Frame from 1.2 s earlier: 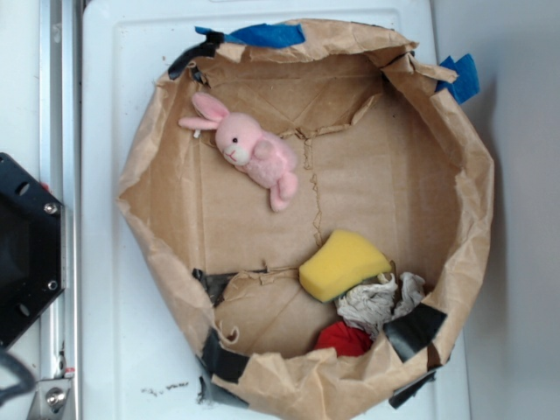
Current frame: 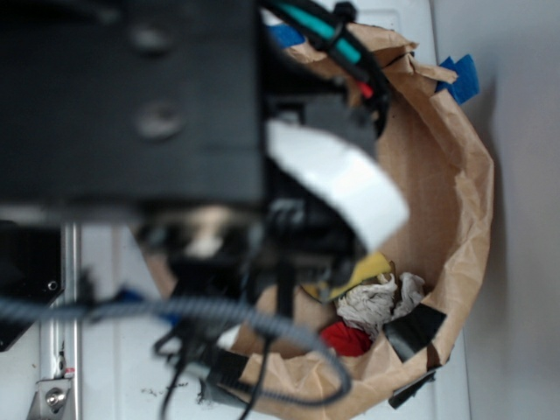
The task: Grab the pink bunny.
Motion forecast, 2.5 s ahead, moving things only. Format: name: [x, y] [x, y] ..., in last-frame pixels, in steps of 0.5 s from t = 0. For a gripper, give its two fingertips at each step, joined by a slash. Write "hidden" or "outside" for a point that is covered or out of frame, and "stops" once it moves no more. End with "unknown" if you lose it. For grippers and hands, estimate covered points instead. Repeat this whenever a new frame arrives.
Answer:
black robot gripper: [249, 236]/[293, 149] [252, 214]/[293, 140] [254, 192]/[292, 131] [257, 184]/[290, 134] [262, 180]/[285, 146] [269, 173]/[284, 150]

